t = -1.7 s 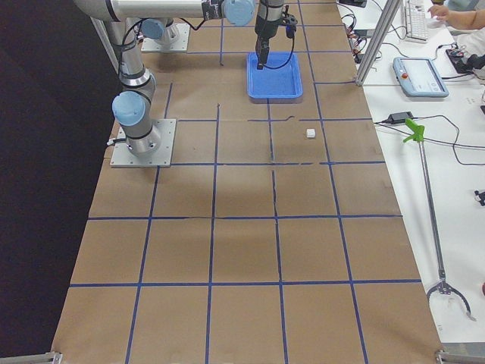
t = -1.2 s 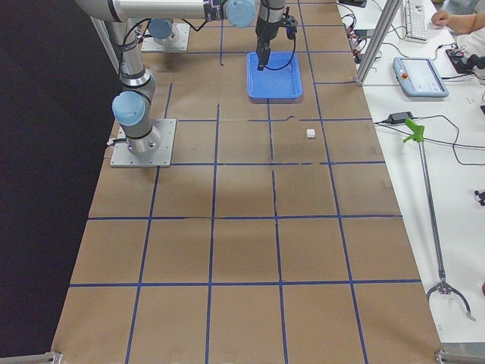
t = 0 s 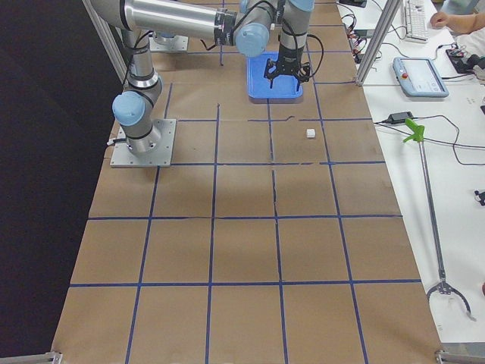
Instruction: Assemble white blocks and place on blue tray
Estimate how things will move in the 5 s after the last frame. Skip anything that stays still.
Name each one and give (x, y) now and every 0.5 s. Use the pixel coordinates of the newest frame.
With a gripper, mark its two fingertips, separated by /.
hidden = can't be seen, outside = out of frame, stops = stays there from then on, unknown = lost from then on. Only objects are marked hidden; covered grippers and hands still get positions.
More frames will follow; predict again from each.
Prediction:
white block: hidden hidden hidden (273, 24) (272, 42) (271, 58) (269, 67) (269, 73) stops
robot's left gripper: (274, 15)/(273, 23) (271, 23)/(269, 31) (269, 24)/(269, 28) (271, 22)/(270, 25) (276, 34)/(273, 37) (272, 55)/(266, 57) (272, 67)/(266, 68) (271, 73)/(265, 74) (273, 72)/(261, 73) (274, 54)/(258, 57) (268, 24)/(251, 26)
robot's right gripper: (272, 87)/(296, 90) (302, 102)/(325, 99) (310, 106)/(332, 102) (311, 117)/(332, 116) (302, 126)/(322, 125) (300, 133)/(319, 131) (299, 135)/(318, 133) (302, 135)/(314, 134) (306, 134)/(314, 133) (312, 127)/(319, 126) (302, 113)/(310, 112)

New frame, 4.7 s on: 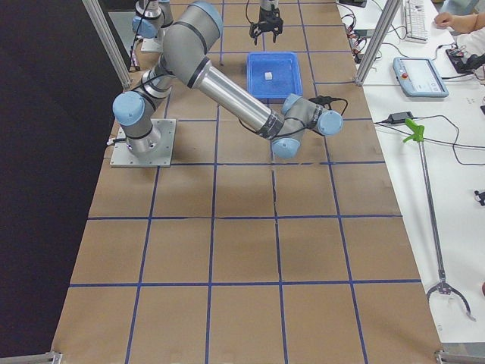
robot's left gripper: (272, 41)/(255, 43) (264, 13)/(247, 16) outside/(242, 3) outside outside outside outside outside outside outside outside
robot's right gripper: (309, 122)/(317, 121) (293, 105)/(300, 104) (279, 89)/(286, 89) (270, 78)/(277, 79) (265, 80)/(272, 80) stops

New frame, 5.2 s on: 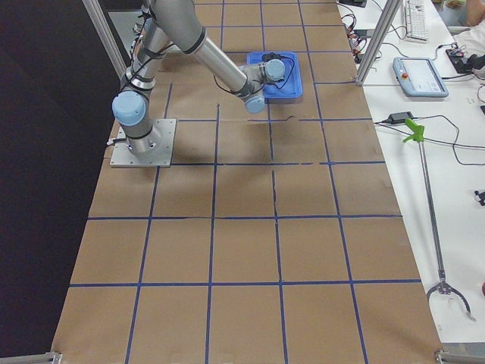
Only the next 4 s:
robot's right gripper: (263, 80)/(271, 80) (262, 80)/(271, 80) (262, 79)/(271, 80) (262, 79)/(271, 79) (263, 75)/(280, 78) (267, 74)/(283, 82) (269, 70)/(281, 83) (269, 55)/(276, 70) (258, 45)/(262, 60)

